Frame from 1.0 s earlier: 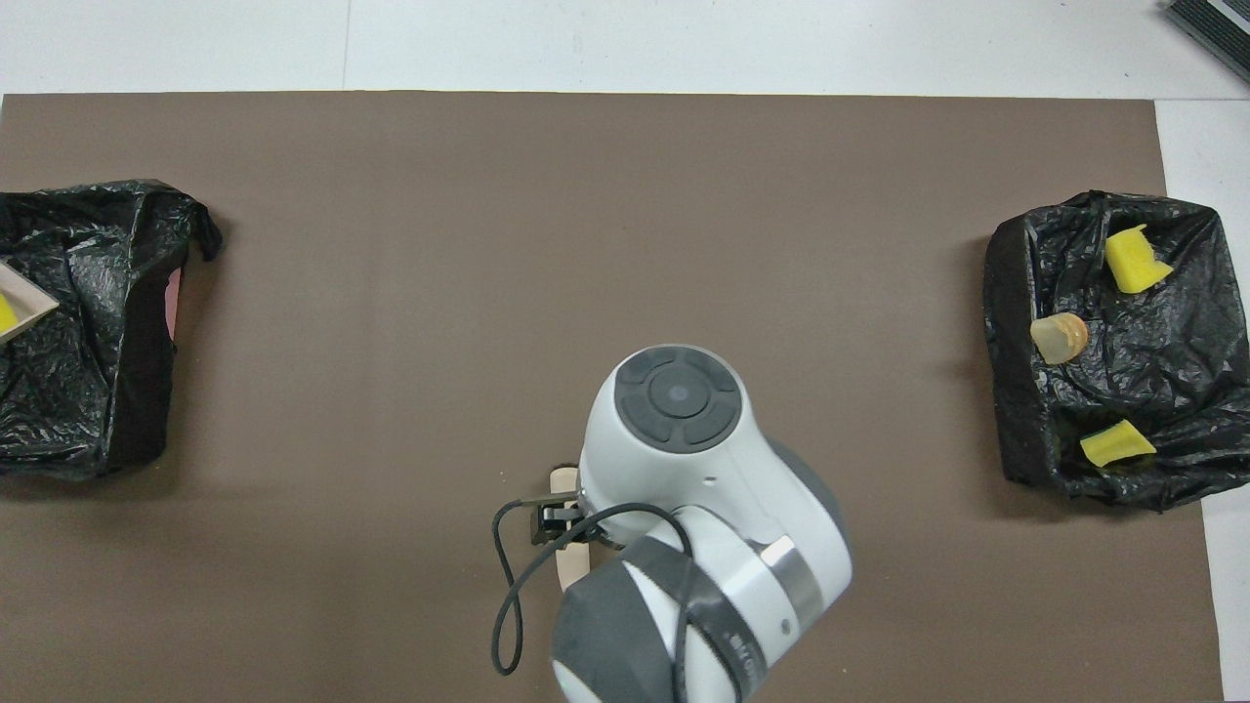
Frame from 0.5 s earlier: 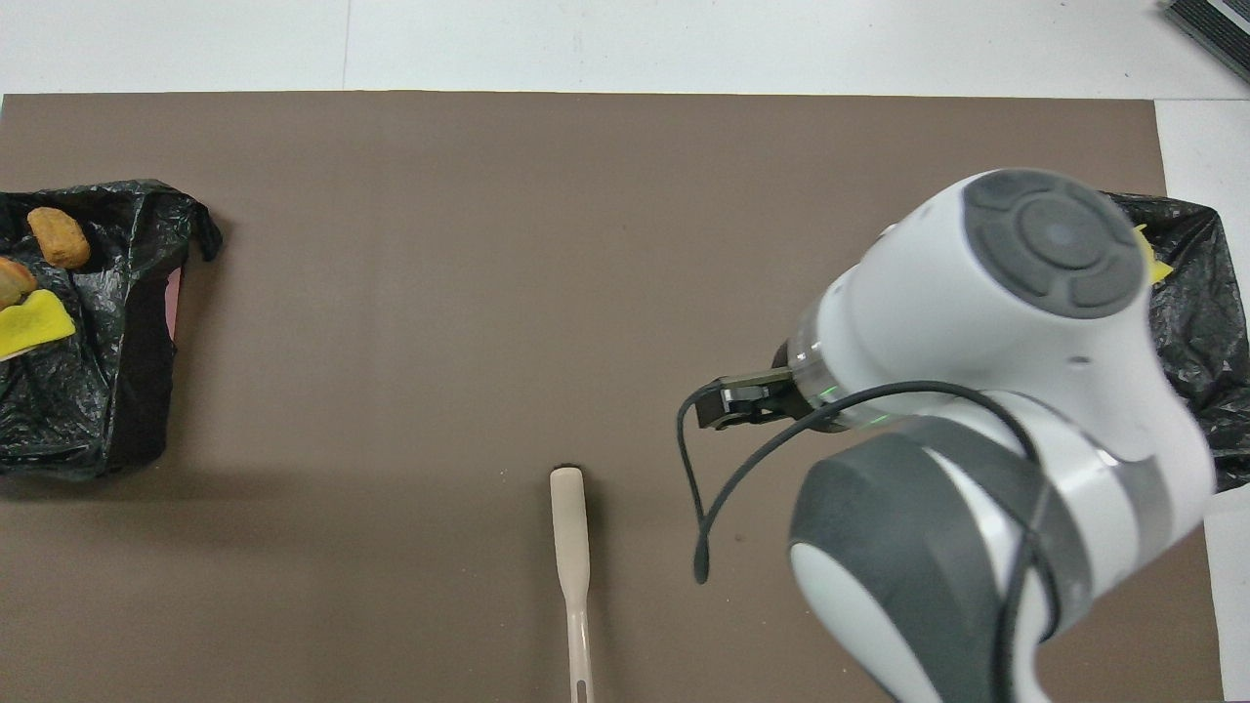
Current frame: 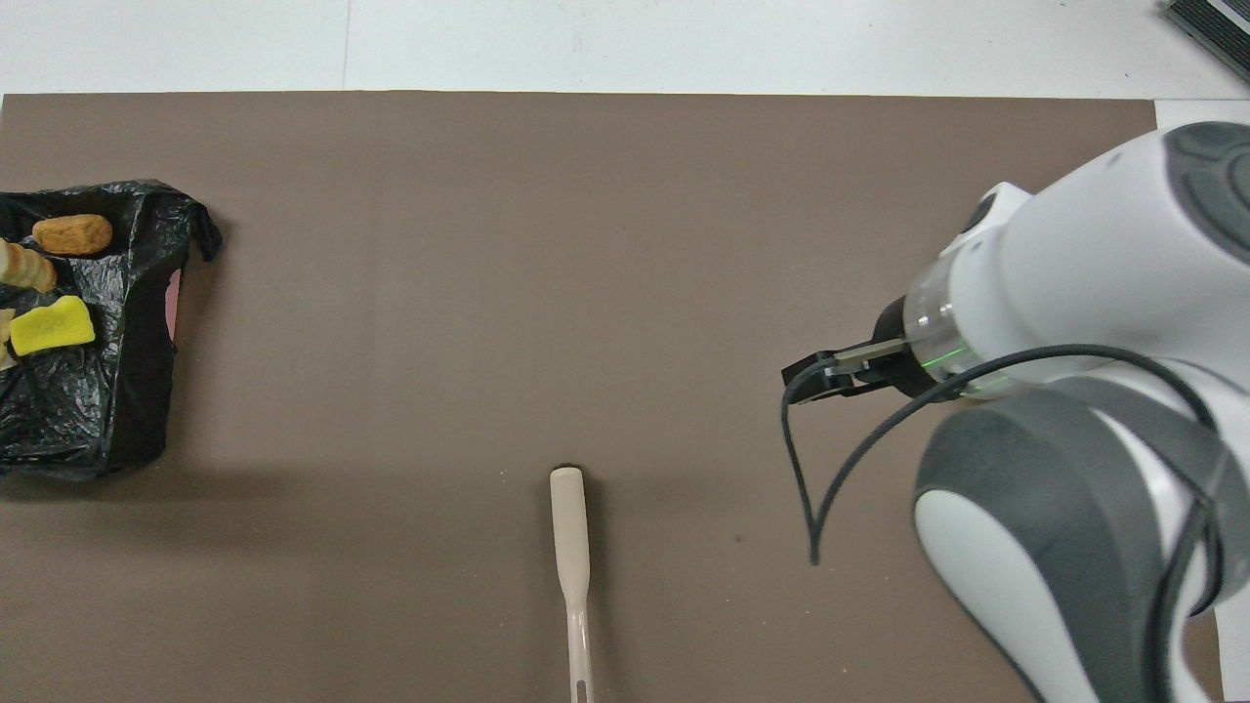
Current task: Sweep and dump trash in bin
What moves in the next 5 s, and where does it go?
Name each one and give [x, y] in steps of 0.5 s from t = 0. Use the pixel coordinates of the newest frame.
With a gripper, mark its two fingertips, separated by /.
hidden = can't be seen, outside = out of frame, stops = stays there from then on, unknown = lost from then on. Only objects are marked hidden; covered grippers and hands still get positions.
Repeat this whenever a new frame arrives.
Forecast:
beige dustpan: hidden hidden [10, 242] [263, 191] [377, 203] [509, 250] [584, 282] stops
tan bread piece: [21, 266] [14, 235] hidden hidden [14, 232] [14, 232] [14, 232] [14, 232] [14, 232] [14, 232] hidden
robot's left gripper: outside outside outside [238, 320]/[203, 311] [504, 357]/[474, 357] [595, 376]/[569, 377] [591, 380]/[567, 379] [600, 381]/[562, 381] [553, 360]/[479, 364] [376, 361]/[293, 355] [246, 360]/[157, 356]
robot's right gripper: [1000, 339]/[907, 366] [1130, 337]/[1028, 363] [1205, 345]/[1101, 357] [1177, 347]/[1078, 359] stops

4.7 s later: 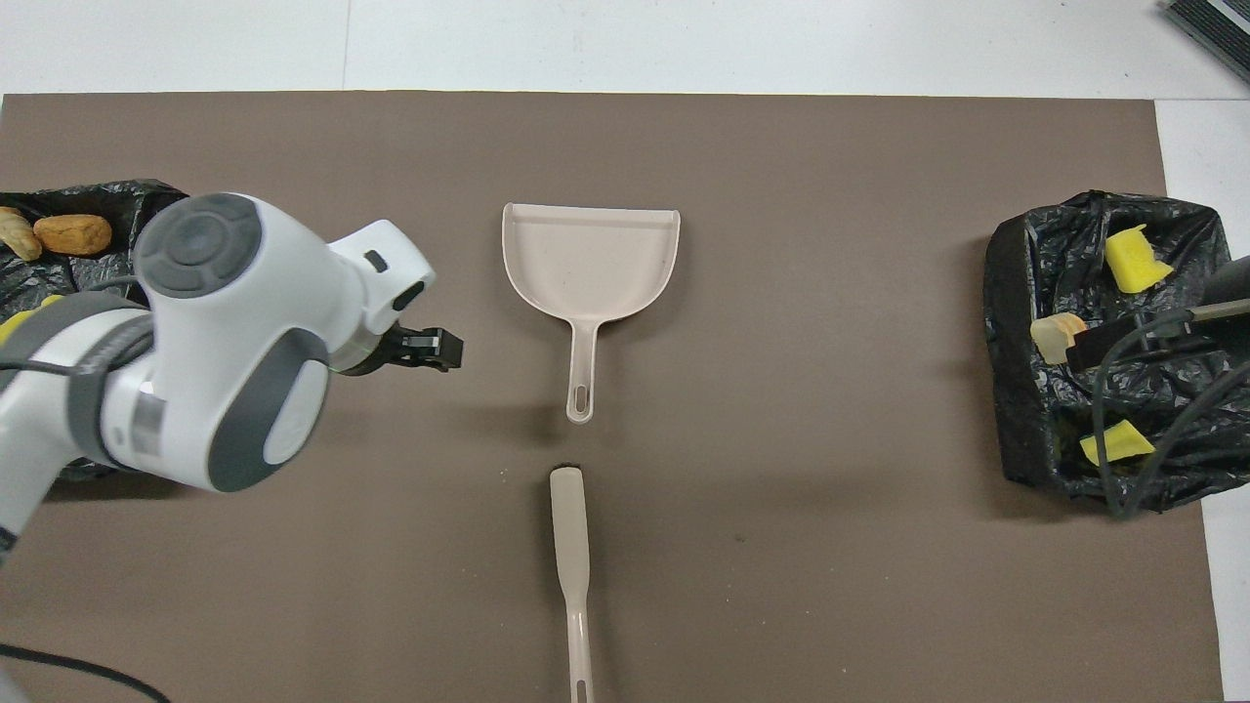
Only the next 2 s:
robot's left gripper: [292, 364]/[207, 358] [197, 352]/[96, 345] [136, 359]/[19, 352] stops
robot's right gripper: [1173, 348]/[1074, 360] [1173, 348]/[1074, 360] [1177, 319]/[1076, 331] stops

